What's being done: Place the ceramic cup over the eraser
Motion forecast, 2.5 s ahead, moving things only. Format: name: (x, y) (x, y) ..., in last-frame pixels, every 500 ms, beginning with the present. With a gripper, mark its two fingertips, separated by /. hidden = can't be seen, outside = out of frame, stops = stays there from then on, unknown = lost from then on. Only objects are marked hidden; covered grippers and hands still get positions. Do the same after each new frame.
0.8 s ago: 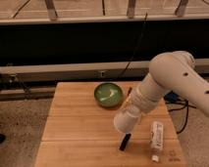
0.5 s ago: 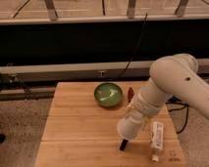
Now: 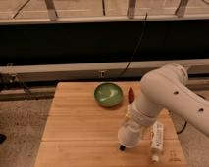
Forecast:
white ceramic cup: (130, 135) (128, 135) (128, 135) (127, 140) (126, 143) (125, 143)
robot's right gripper: (132, 127)/(130, 126) (129, 128)/(127, 127) (128, 128)/(126, 127) (127, 133)/(125, 132) (131, 141)/(117, 132) (136, 143)/(113, 128)

